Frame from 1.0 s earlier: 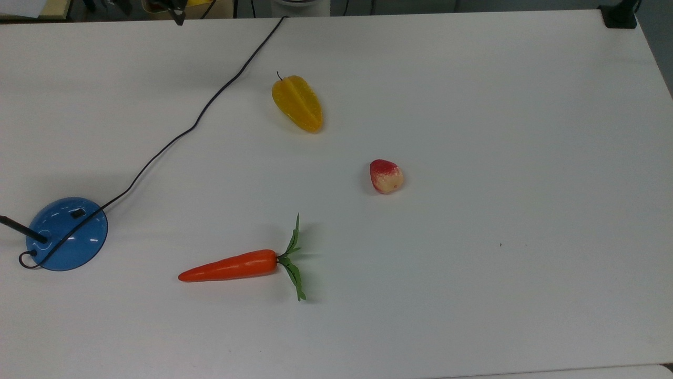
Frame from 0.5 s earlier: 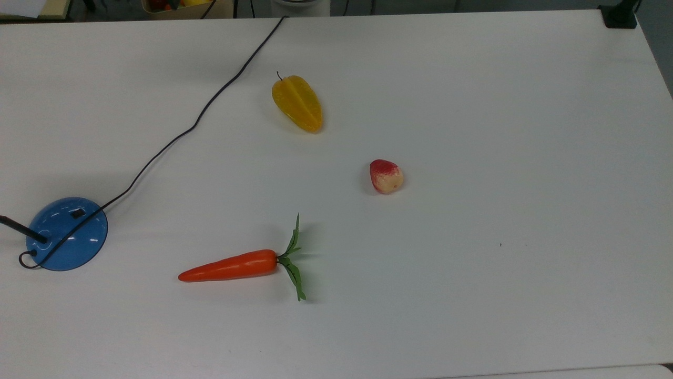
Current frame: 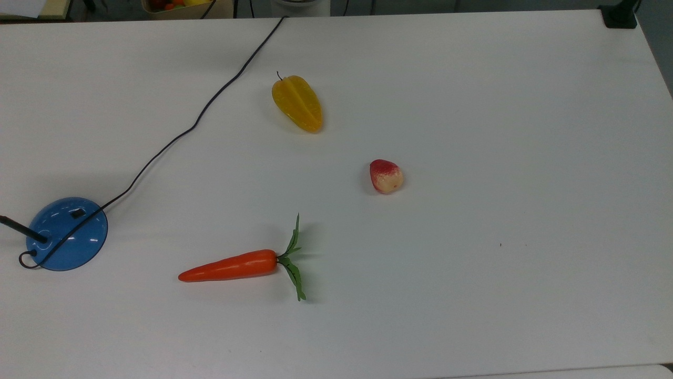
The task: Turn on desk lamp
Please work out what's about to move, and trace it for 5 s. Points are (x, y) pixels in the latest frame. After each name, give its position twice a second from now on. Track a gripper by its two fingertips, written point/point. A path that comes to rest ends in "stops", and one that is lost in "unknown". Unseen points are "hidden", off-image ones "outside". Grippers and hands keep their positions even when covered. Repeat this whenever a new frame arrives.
gripper: outside outside/(175, 2) (164, 9)/(166, 10) (174, 49)/(175, 49) (144, 117)/(145, 118) (92, 155)/(92, 156) (57, 186)/(57, 187) (59, 199)/(59, 200) (71, 206)/(71, 206) (73, 212)/(73, 212) (71, 216)/(71, 216)

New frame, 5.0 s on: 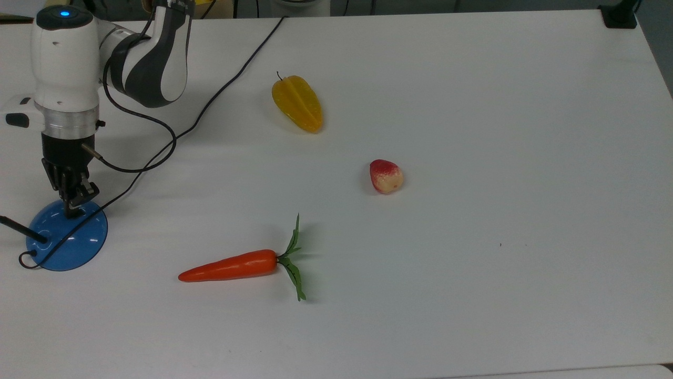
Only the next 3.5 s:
gripper: (71, 215)/(71, 216) (71, 216)/(72, 217) (68, 214)/(69, 215) (128, 182)/(133, 185) (230, 98)/(237, 100) (267, 8)/(285, 9) outside outside

